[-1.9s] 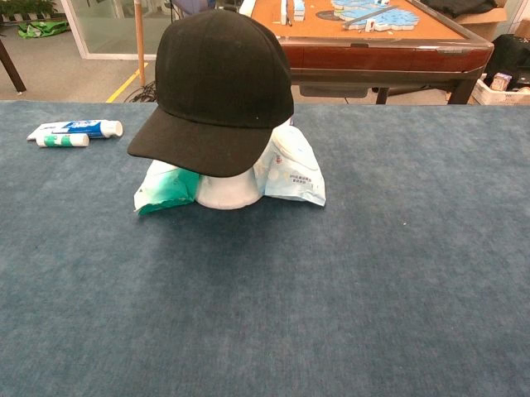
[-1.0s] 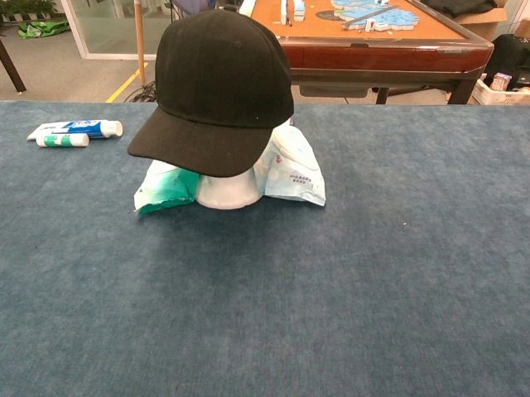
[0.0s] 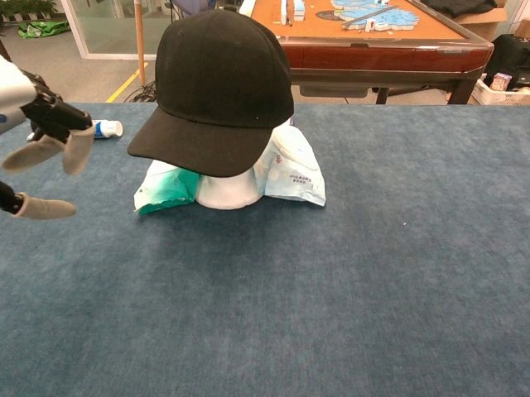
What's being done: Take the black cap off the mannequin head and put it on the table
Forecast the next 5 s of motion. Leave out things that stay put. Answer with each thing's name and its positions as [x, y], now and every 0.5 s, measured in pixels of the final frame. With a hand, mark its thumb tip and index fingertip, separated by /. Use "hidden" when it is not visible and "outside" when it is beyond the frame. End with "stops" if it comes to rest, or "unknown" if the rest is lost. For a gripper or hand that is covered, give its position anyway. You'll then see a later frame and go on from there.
five-fingered robot hand: [73, 210]/[72, 171] [130, 187]/[128, 153] [151, 184]/[149, 152] [166, 186]/[165, 155] [180, 178]/[182, 143] [183, 168]/[204, 115] [193, 169]/[218, 111] [199, 169]/[230, 102] [201, 168]/[236, 94] [204, 169]/[239, 95] [212, 162]/[243, 89]

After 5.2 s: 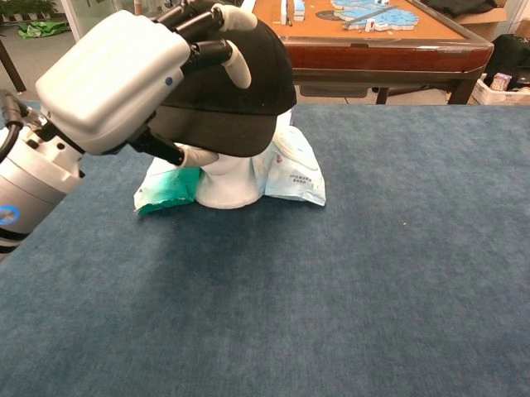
black baseball cap: [222, 84] [223, 77] [222, 71] [217, 61] [216, 49] [215, 41] [217, 37] [220, 31] [226, 23] [230, 15] [203, 5]
five-fingered robot hand: [216, 156]/[244, 85] [218, 139]/[234, 96] [212, 126]/[220, 106] [205, 105]/[211, 92] [202, 70]/[208, 55] [213, 28]/[220, 12] [224, 4]/[230, 0] outside outside outside outside

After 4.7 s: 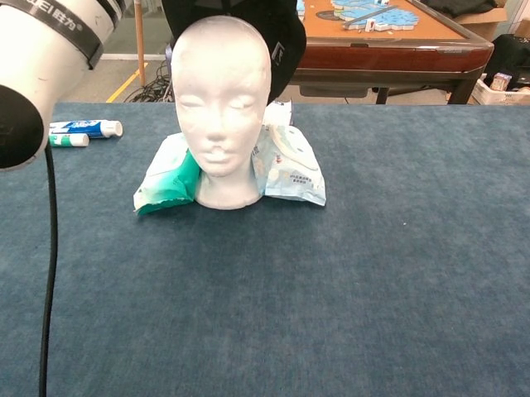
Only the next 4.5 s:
black baseball cap: [231, 12] [184, 0] [108, 21] [43, 41] [24, 96] [19, 119] [4, 142] [3, 176] [7, 205] [7, 205]

